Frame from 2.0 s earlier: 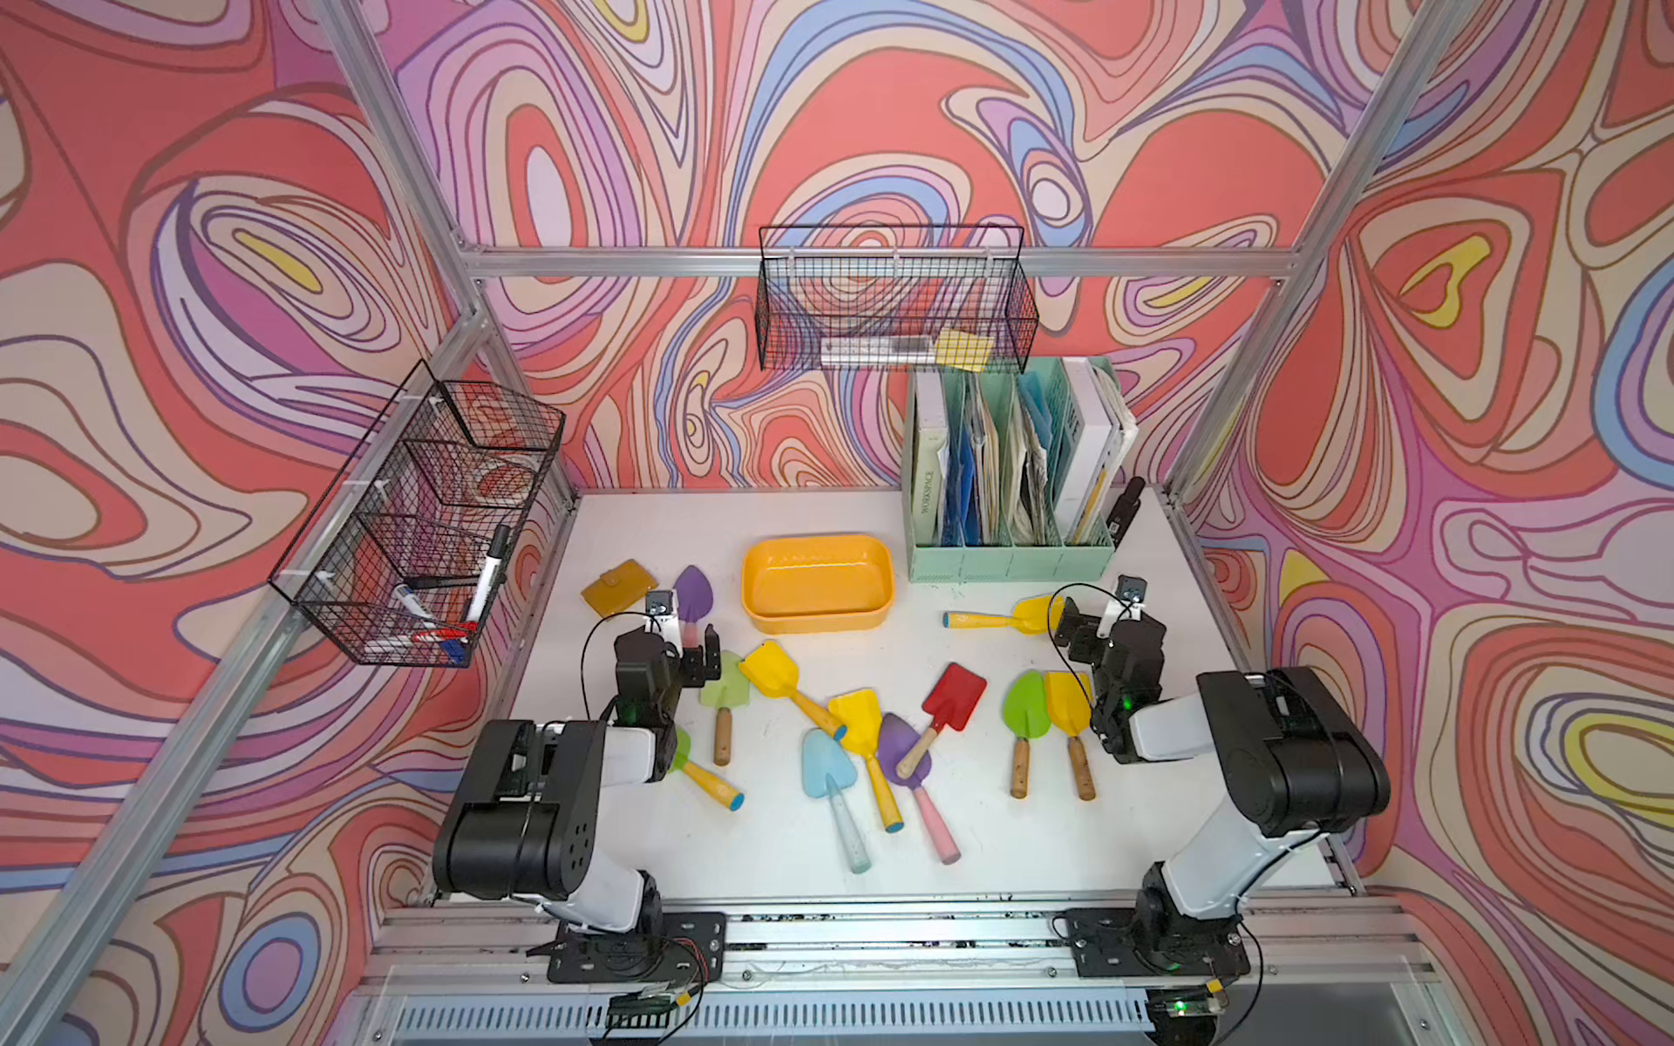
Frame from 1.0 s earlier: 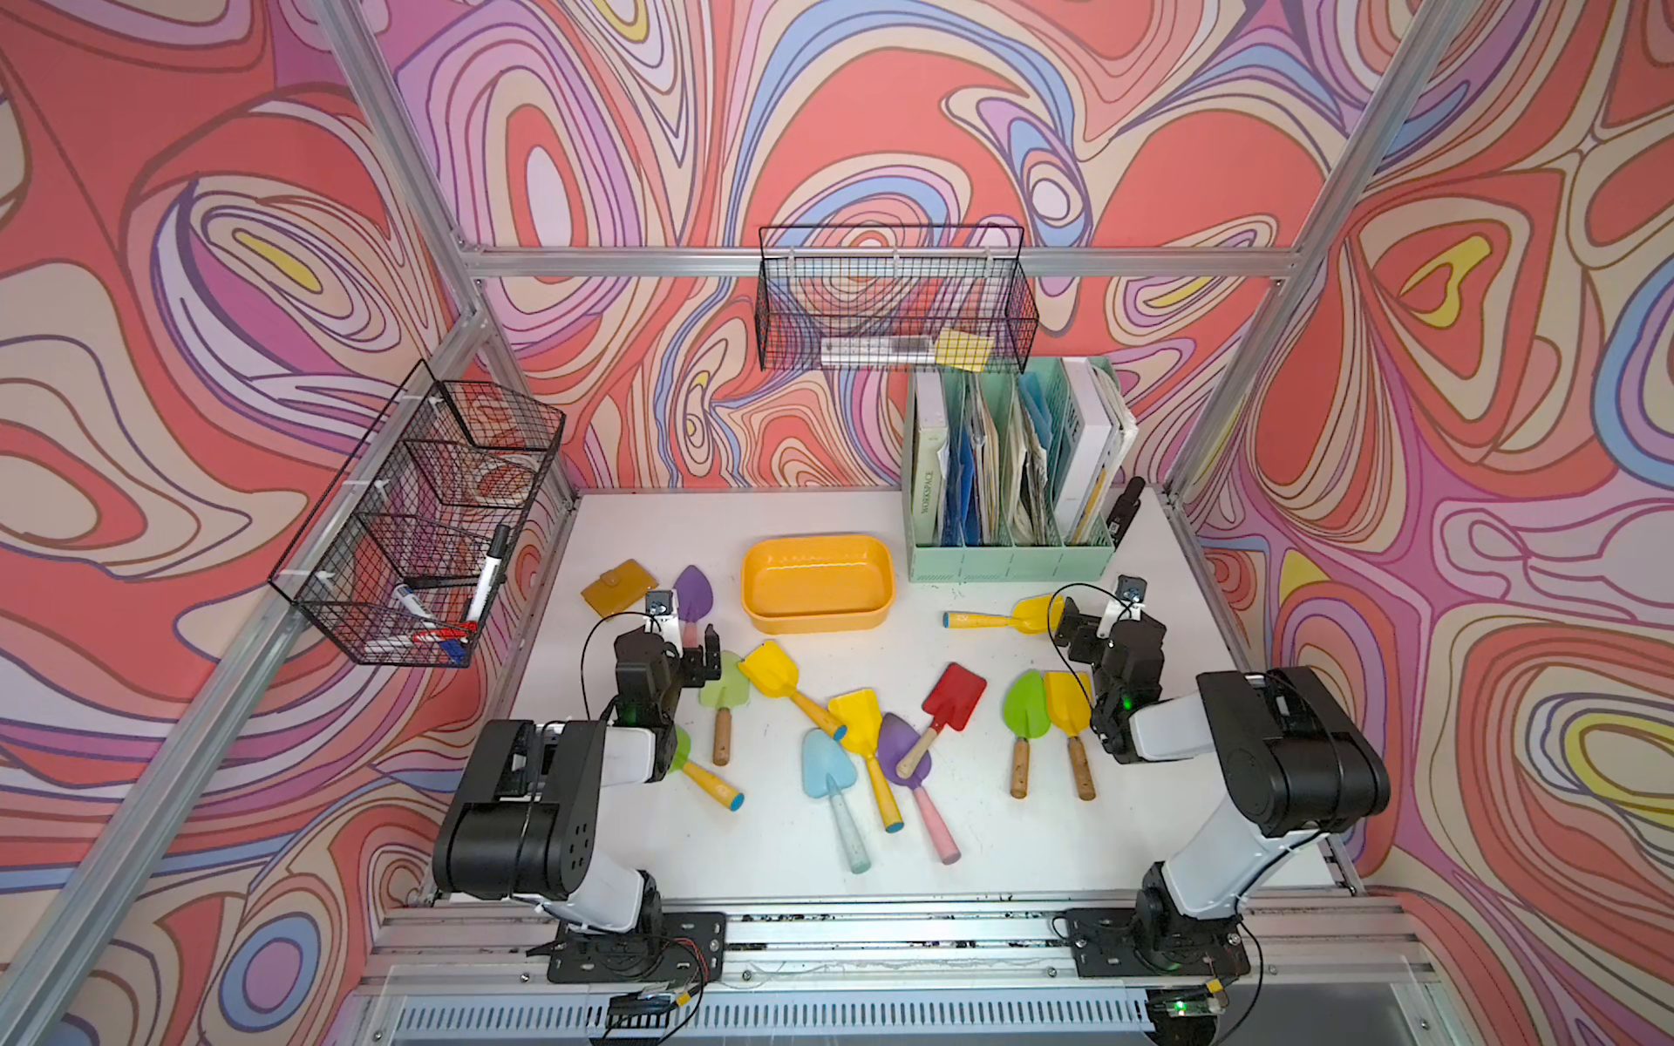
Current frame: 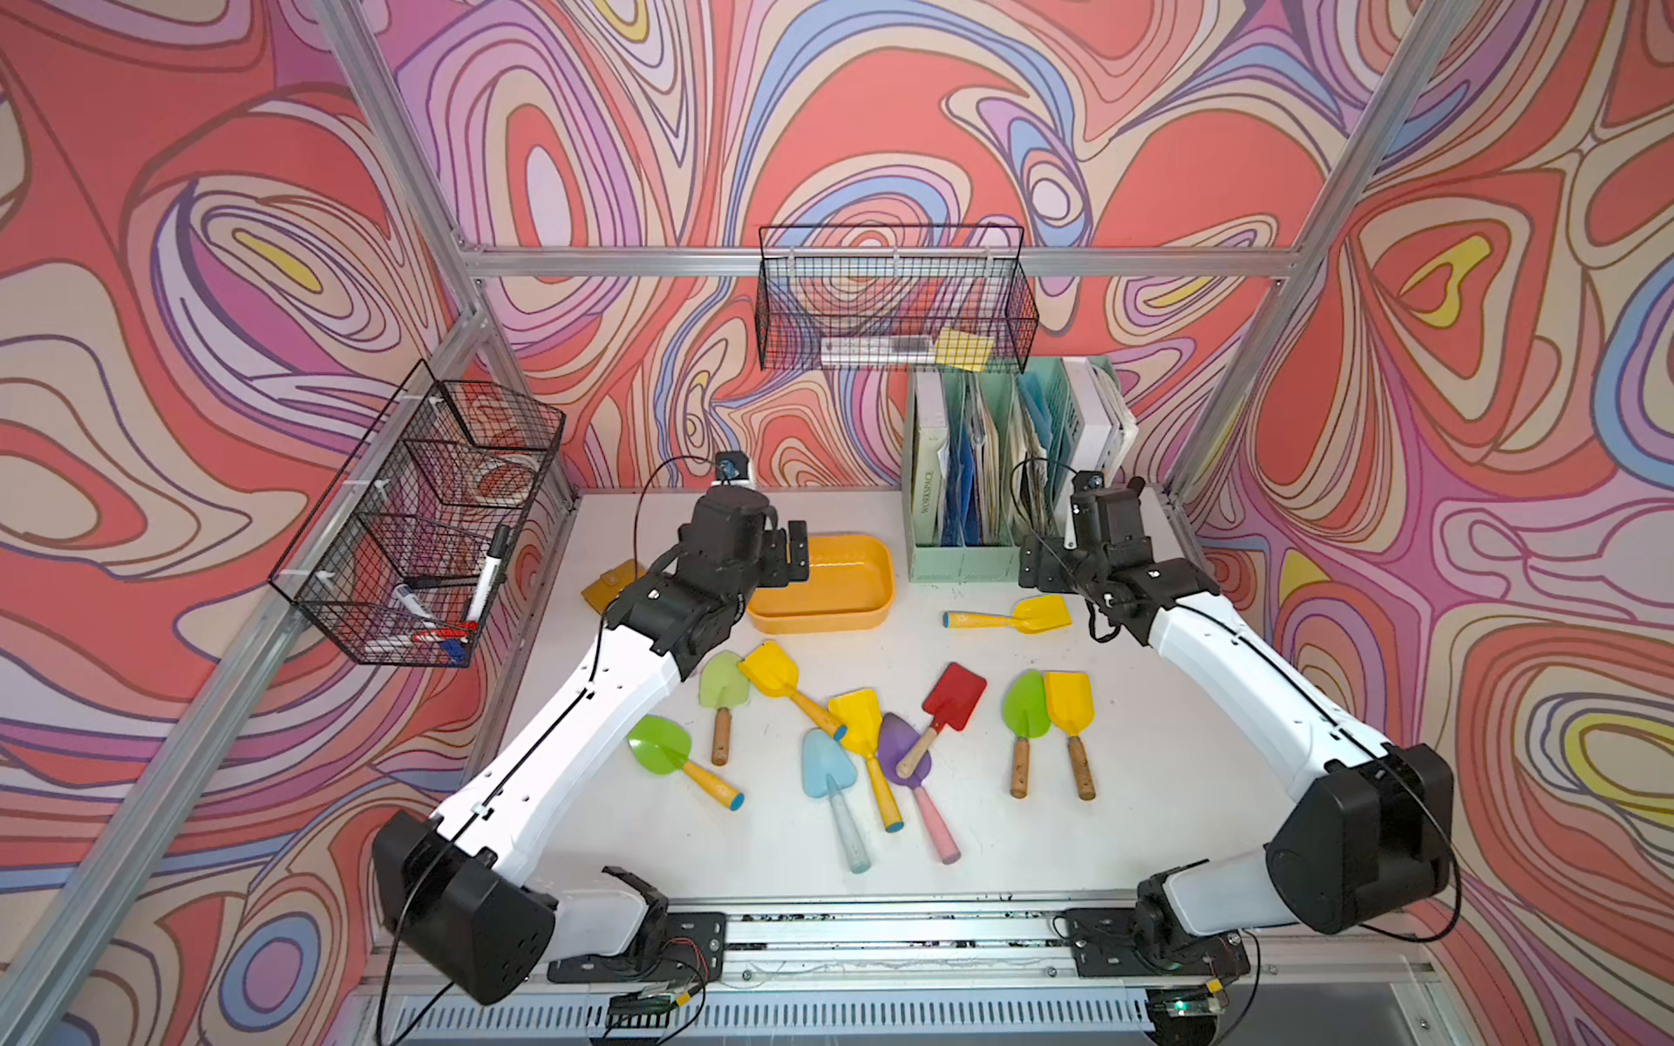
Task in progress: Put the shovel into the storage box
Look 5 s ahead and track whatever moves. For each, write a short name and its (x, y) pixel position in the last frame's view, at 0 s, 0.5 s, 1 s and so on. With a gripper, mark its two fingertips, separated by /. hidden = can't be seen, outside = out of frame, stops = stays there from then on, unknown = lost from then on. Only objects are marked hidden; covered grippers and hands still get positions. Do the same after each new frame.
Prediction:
orange storage box: (819, 581) (819, 581) (819, 581) (819, 581) (820, 579) (826, 576) (841, 580) (850, 591) (856, 600) stops
robot's left gripper: (720, 532)/(794, 529) (766, 637)/(830, 609) (821, 606)/(866, 559) (830, 635)/(859, 584) (832, 633)/(853, 589) (837, 620)/(839, 613) (828, 620)/(830, 616) (808, 606)/(811, 604) (805, 629)/(809, 629) (811, 629)/(815, 628) (799, 637)/(823, 635)
robot's right gripper: (1023, 555)/(1088, 558) (998, 594)/(1059, 592) (963, 616)/(1012, 603) (947, 628)/(988, 612) (943, 631)/(982, 615) (941, 635)/(978, 620) (940, 635)/(976, 621) (944, 624)/(982, 612) (958, 624)/(1002, 619) stops

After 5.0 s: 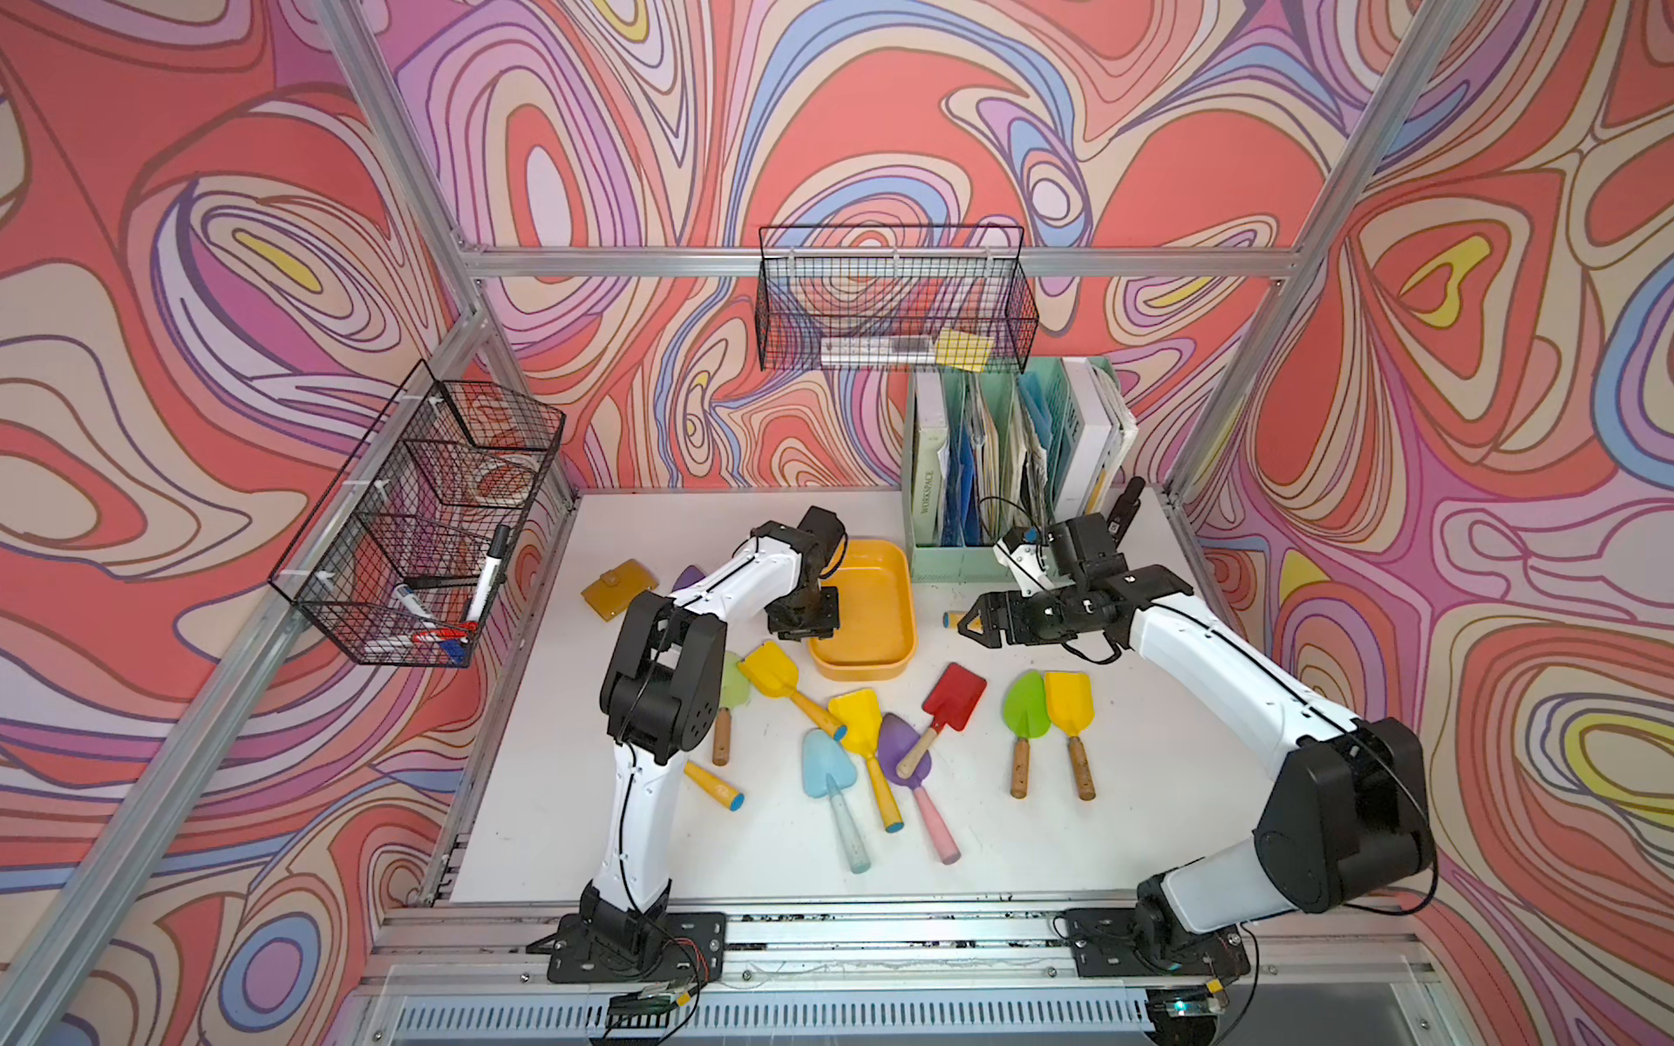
yellow shovel with blue-tipped handle: (1015, 615) (1015, 615) (1015, 615) (1015, 615) (1015, 615) (1012, 611) (1000, 604) (983, 595) (962, 588) (929, 588) (929, 588)
robot's left gripper: (800, 638)/(822, 636) (796, 604)/(841, 603) (812, 576)/(875, 582) (826, 589)/(885, 599) (825, 597)/(883, 610) (827, 603)/(884, 617) (837, 608)/(893, 621) (861, 598)/(916, 605) (874, 578)/(928, 582) (879, 576)/(920, 578) (886, 572)/(908, 571)
robot's right gripper: (961, 629)/(1005, 628) (974, 621)/(1023, 628) (985, 595)/(1022, 638) (955, 606)/(986, 652) (947, 603)/(973, 643) (955, 618)/(967, 637) (965, 633)/(972, 646) (979, 608)/(992, 617) (955, 647)/(969, 648) (927, 647)/(940, 647) (924, 647)/(938, 646)

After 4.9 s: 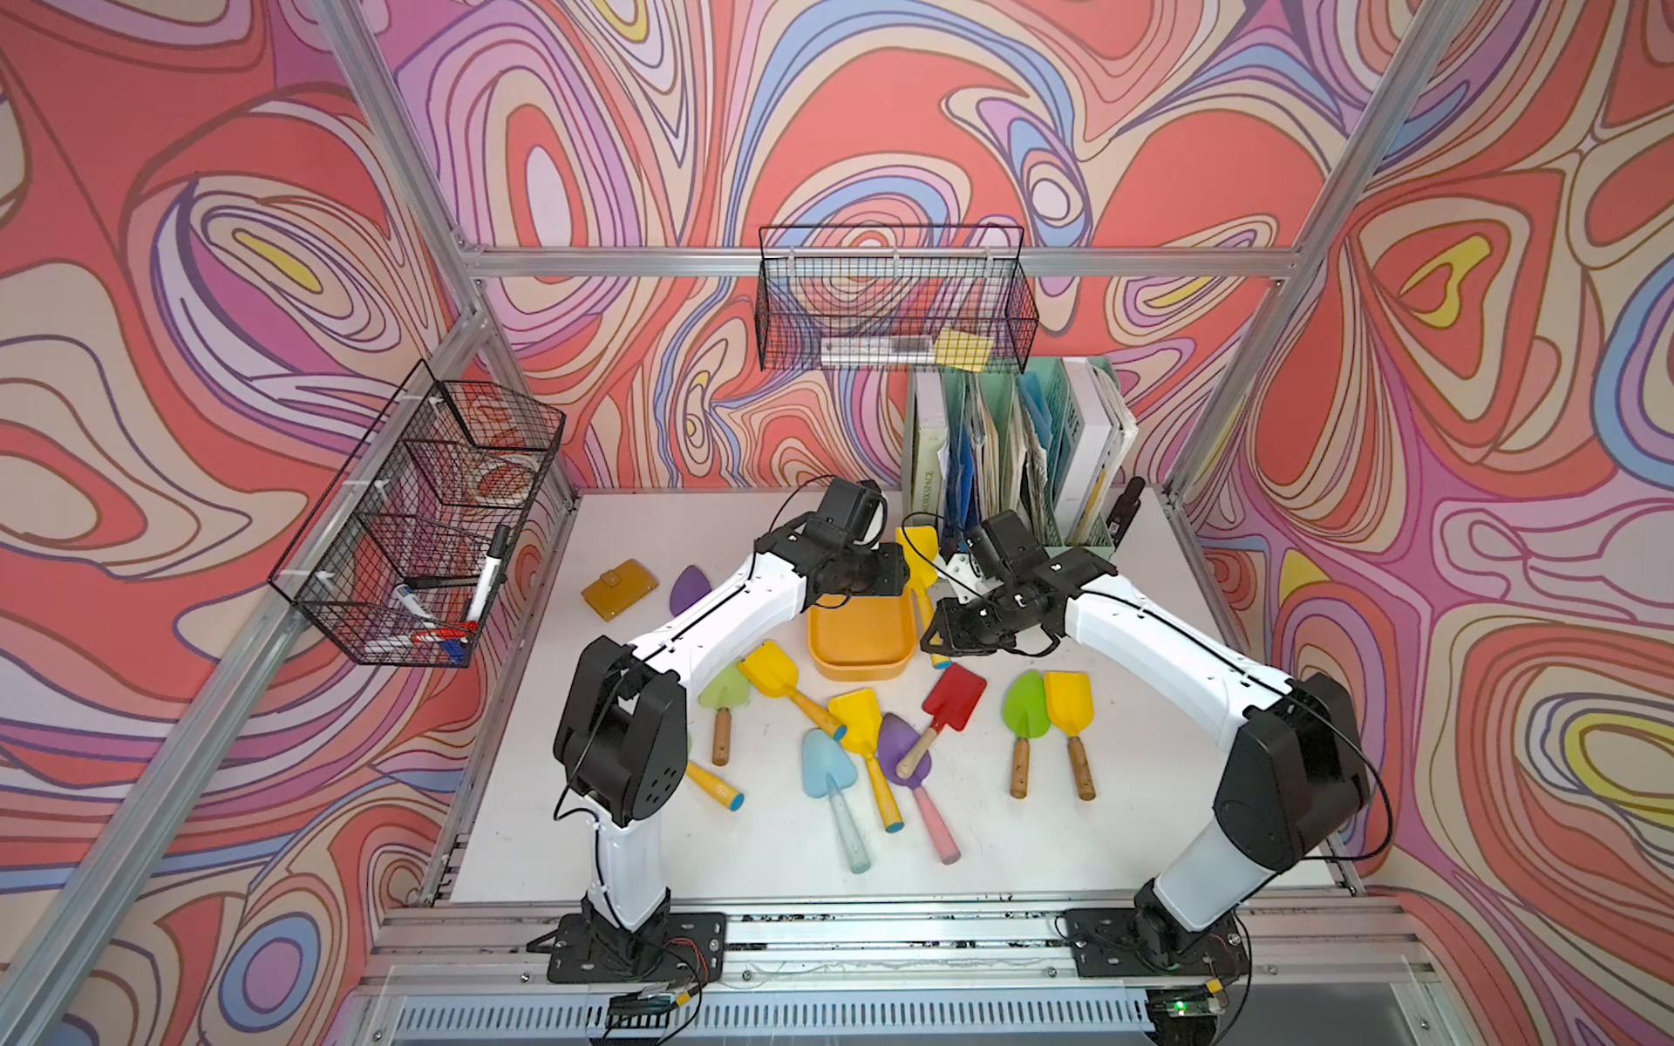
yellow shovel with blue-tipped handle: (929, 588) (929, 588) (919, 586) (889, 578) (881, 584) (881, 590) (884, 597) stops
robot's left gripper: (883, 575)/(910, 574) (896, 570)/(906, 569) (904, 567)/(907, 567) (866, 559)/(869, 559) (858, 563)/(861, 562) (863, 567)/(866, 566) (867, 577)/(870, 577) (860, 589)/(873, 587) (851, 587)/(878, 584) (842, 579)/(879, 577) (850, 529)/(903, 530)
robot's right gripper: (924, 646)/(939, 646) (922, 647)/(936, 647) (922, 646)/(936, 646) (921, 635)/(954, 634) (936, 647)/(969, 646) (939, 660)/(972, 660) (935, 659)/(968, 659) (928, 659)/(960, 659) (927, 660)/(959, 660) (953, 657)/(988, 658) (1057, 747)/(1105, 757)

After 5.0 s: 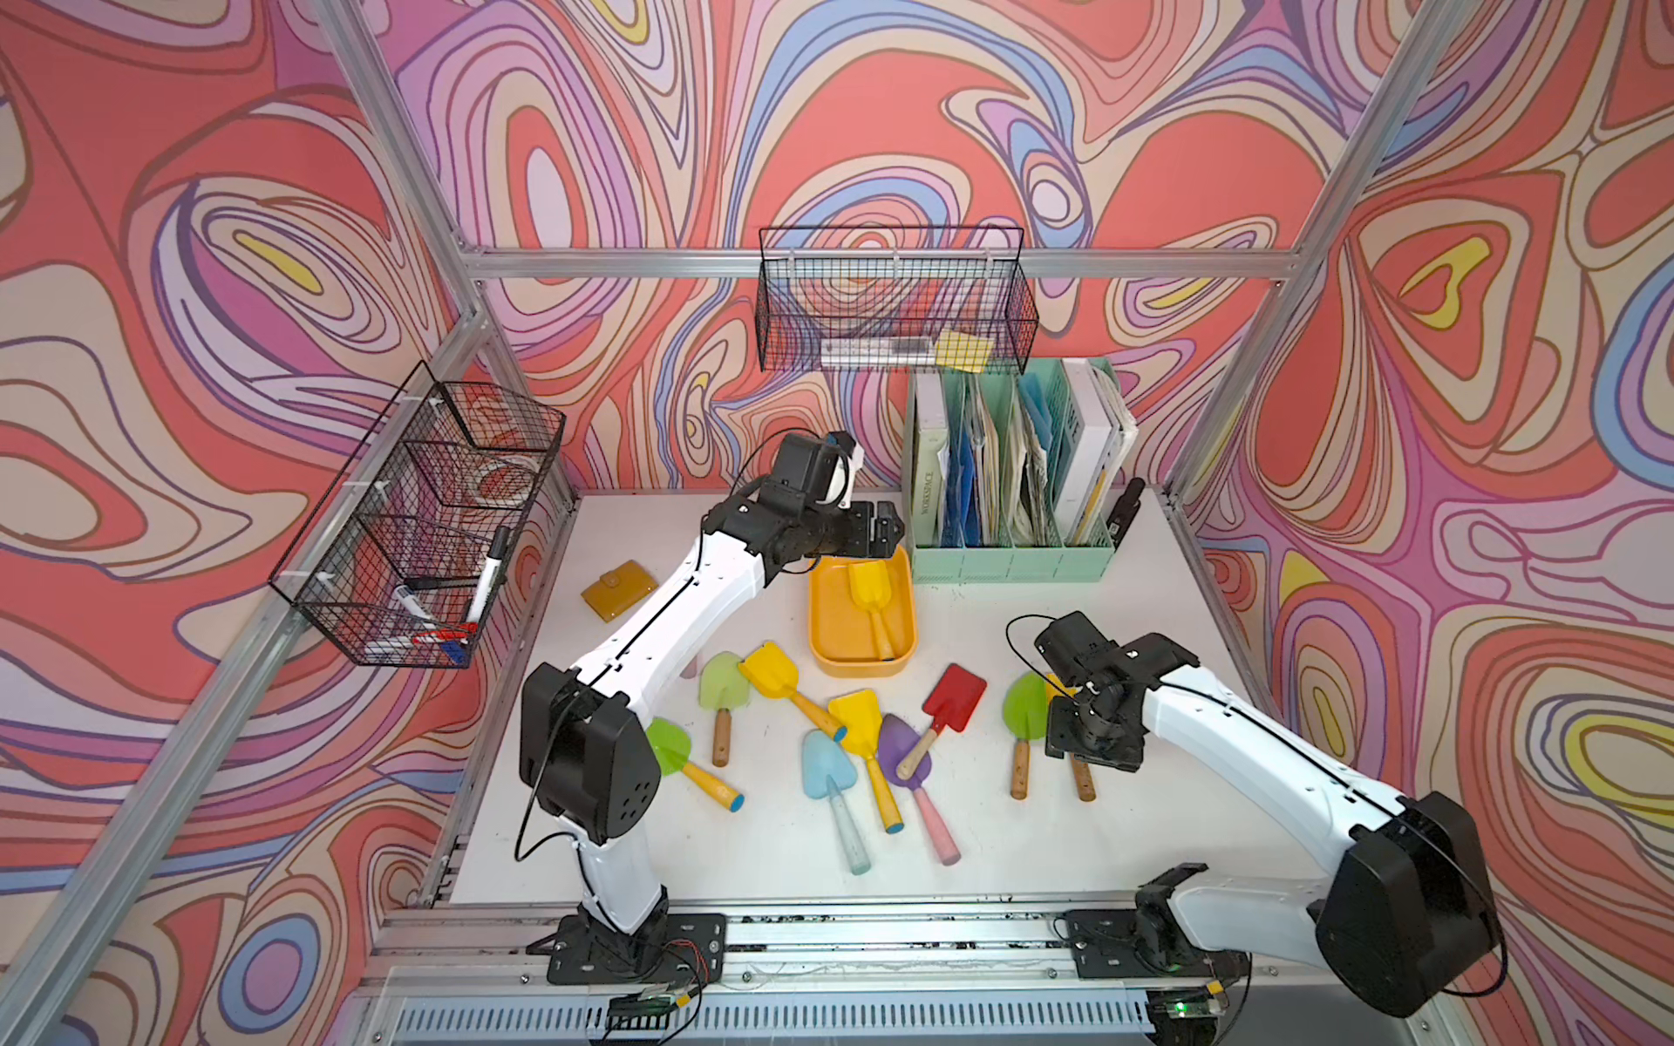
yellow shovel with wooden handle: (1072, 727) (1072, 727) (1072, 727) (1056, 696) (1039, 665) (1008, 637) (966, 629) (949, 628) (944, 628) (932, 621) (889, 596)
robot's left gripper: (850, 529)/(903, 530) (873, 571)/(927, 574) (874, 581)/(927, 582) (878, 582)/(931, 583) (892, 591)/(943, 588) (912, 606)/(962, 605) (914, 604)/(961, 604) (917, 606)/(934, 606) (925, 605)/(929, 605) (914, 607)/(917, 607) (857, 568)/(860, 568)
robot's right gripper: (1057, 747)/(1105, 757) (1069, 772)/(1117, 788) (1067, 771)/(1100, 784) (1062, 774)/(1078, 780) (1054, 739)/(1070, 744) (998, 689)/(1013, 692) (956, 679)/(971, 680) (944, 677)/(959, 677) (939, 678)/(954, 679) (930, 666)/(964, 669) (943, 662)/(978, 664)

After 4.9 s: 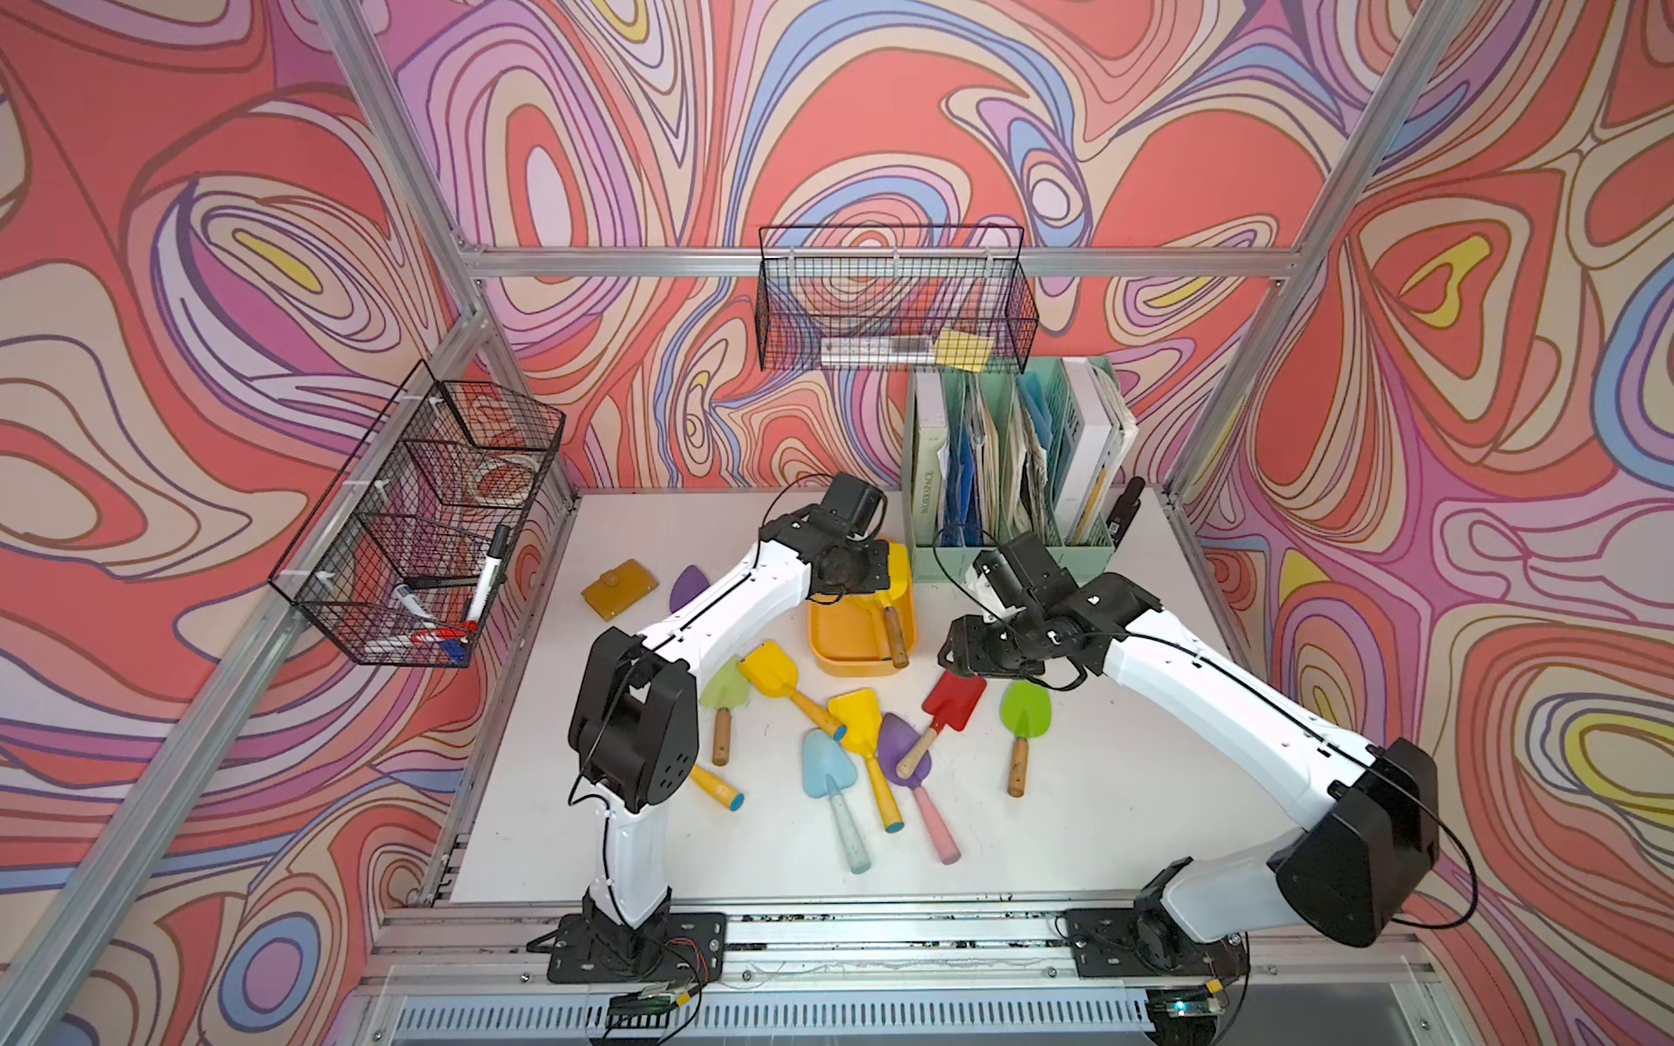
robot's left gripper: (873, 575)/(876, 575) (849, 570)/(852, 570) (850, 565)/(852, 565) (848, 574)/(850, 574) (849, 579)/(852, 579) (848, 581)/(857, 581) (839, 585)/(864, 585) (833, 551)/(866, 550) (844, 565)/(887, 564) (868, 593)/(915, 593) (876, 596)/(922, 597)
robot's right gripper: (942, 660)/(977, 662) (946, 669)/(981, 671) (948, 673)/(983, 675) (948, 675)/(983, 677) (948, 675)/(983, 677) (948, 677)/(983, 679) (948, 679)/(983, 681) (985, 707)/(1024, 715) (1012, 755)/(1048, 767) (1004, 766)/(1032, 777) (1008, 766)/(1023, 772)

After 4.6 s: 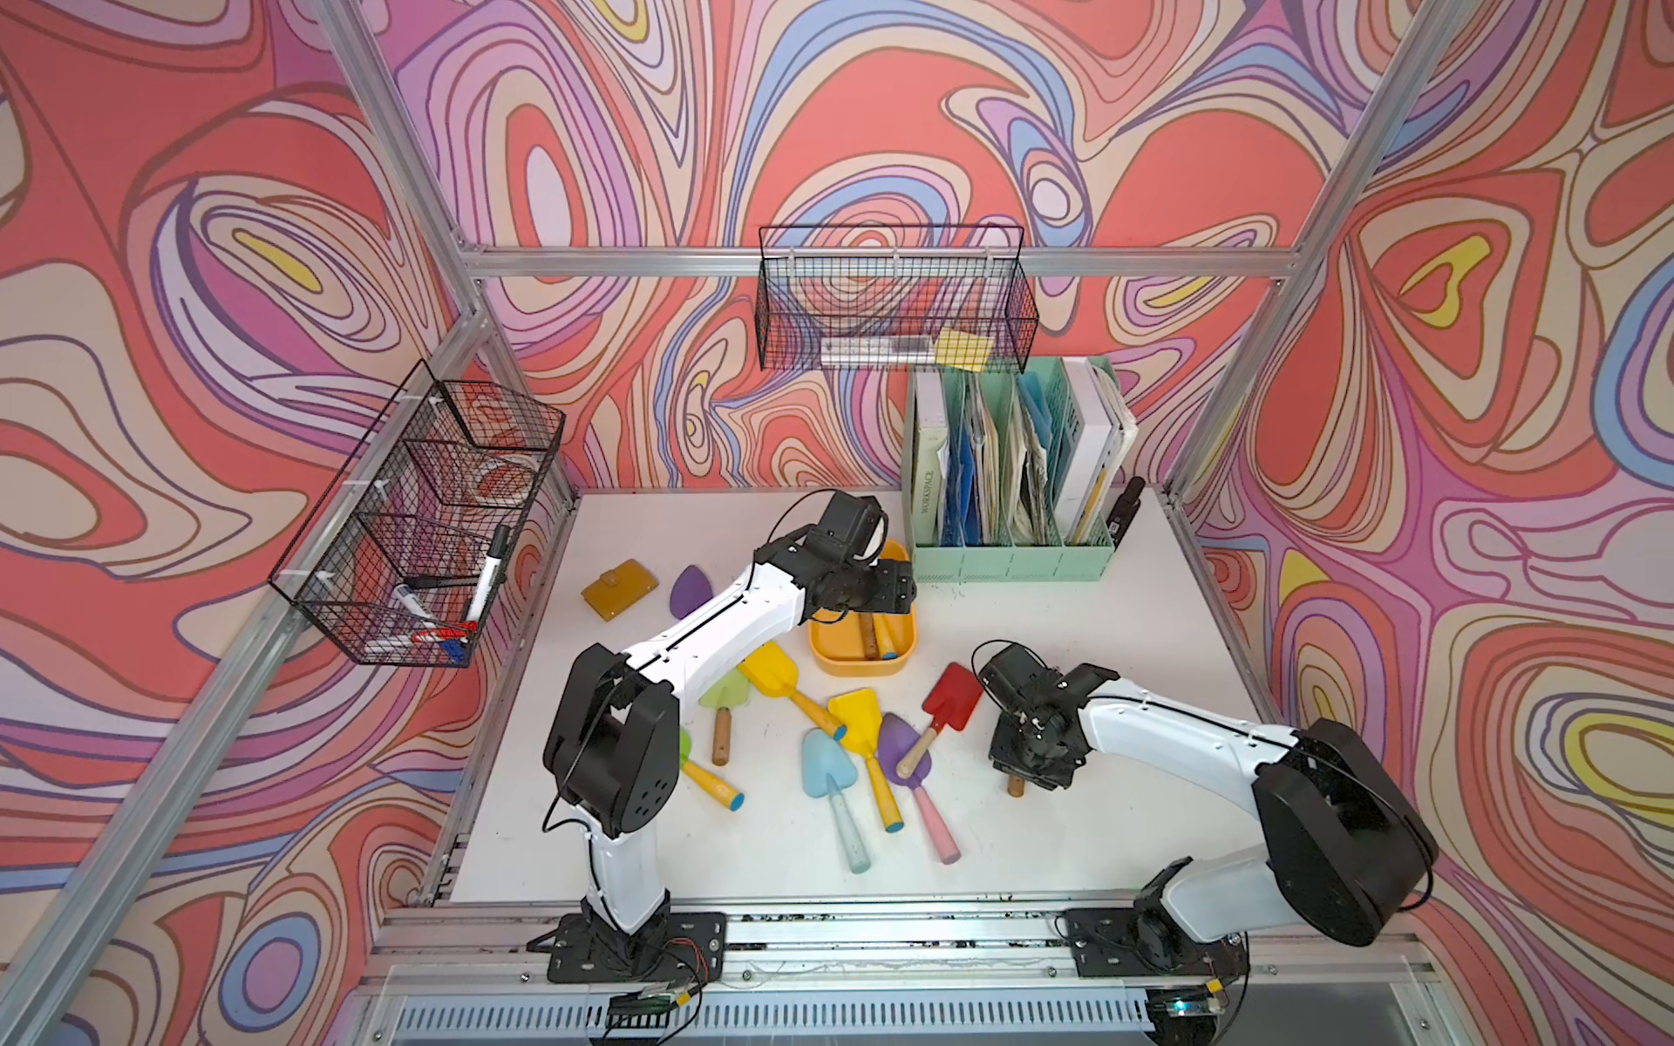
bright green shovel with wooden handle: (1023, 727) (1006, 695) (989, 663) (970, 643) (959, 634) (955, 630) (955, 630) (917, 590) (880, 589) (865, 583) (853, 584)
robot's left gripper: (870, 592)/(916, 593) (879, 598)/(926, 598) (901, 601)/(943, 601) (917, 607)/(953, 606) (930, 609)/(957, 608) (935, 609)/(945, 609) (942, 607)/(944, 607) (903, 577)/(905, 577) (863, 565)/(865, 565) (853, 559)/(855, 559) (840, 560)/(842, 560)
robot's right gripper: (1004, 765)/(1029, 776) (1010, 766)/(1025, 772) (990, 700)/(1006, 702) (970, 691)/(985, 692) (952, 674)/(966, 675) (951, 674)/(965, 675) (947, 674)/(968, 675) (946, 657)/(976, 659) (950, 659)/(981, 660) stops

